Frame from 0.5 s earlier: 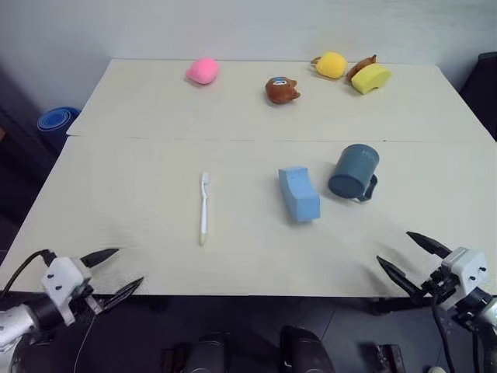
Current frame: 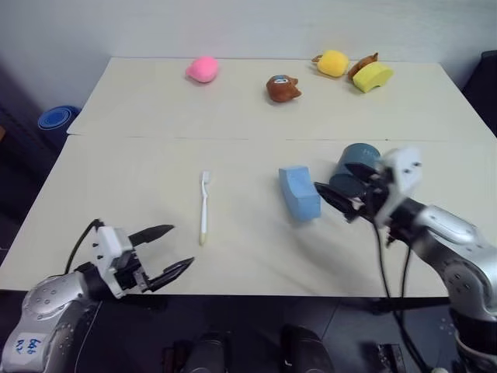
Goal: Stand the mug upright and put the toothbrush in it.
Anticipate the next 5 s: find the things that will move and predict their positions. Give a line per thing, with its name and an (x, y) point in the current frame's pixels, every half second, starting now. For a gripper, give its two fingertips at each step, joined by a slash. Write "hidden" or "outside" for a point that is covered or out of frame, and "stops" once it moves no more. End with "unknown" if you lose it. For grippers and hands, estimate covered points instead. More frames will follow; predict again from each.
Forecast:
light blue foam block: (299, 194) (297, 195) (295, 196) (290, 195) (284, 196) (323, 173) (393, 191) (462, 208) (476, 211) stops
dark teal mug: (354, 172) (354, 172) (354, 172) (354, 172) (354, 172) (355, 172) (356, 171) (358, 171) (358, 167) (349, 161) (330, 161)
left gripper: (174, 226)/(194, 258) (181, 221)/(200, 254) (187, 217)/(206, 249) (194, 209)/(213, 242) (195, 217)/(213, 250) (197, 217)/(214, 250) (203, 211)/(219, 245) (208, 206)/(224, 240) (206, 206)/(223, 241) (201, 208)/(219, 243) (202, 204)/(220, 238)
right gripper: (314, 183)/(345, 165) (326, 176)/(353, 161) (338, 169)/(360, 157) (323, 168)/(346, 155) (293, 202)/(313, 183) (303, 189)/(320, 174) (336, 191)/(346, 181) (369, 192)/(372, 187) (381, 183)/(384, 180) (391, 167)/(393, 164) (360, 165)/(362, 161)

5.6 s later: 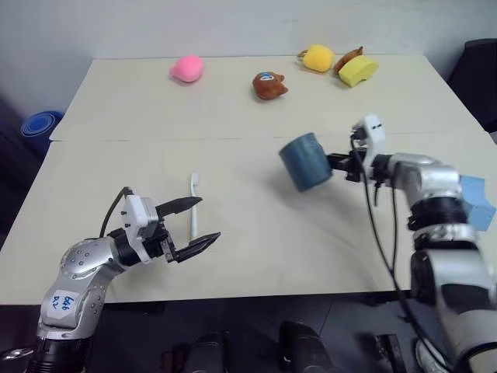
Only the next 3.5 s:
dark teal mug: (307, 162) (261, 177) (271, 188) (280, 193) (283, 195) stops
white toothbrush: (203, 208) (203, 208) (203, 208) (203, 208) (217, 193) (252, 154) (287, 115) (318, 129)
left gripper: (203, 199)/(221, 232) (193, 192)/(214, 223) (177, 190)/(202, 212) (168, 190)/(195, 203) (192, 189)/(217, 194) (235, 158)/(253, 162) (278, 127)/(289, 131) (311, 140)/(317, 145)
right gripper: (323, 162)/(325, 157) (279, 164)/(282, 160) (299, 197)/(307, 180) (321, 232)/(335, 199) (331, 242)/(349, 202) (338, 235)/(362, 197) (344, 229)/(375, 192) (347, 225)/(382, 189)

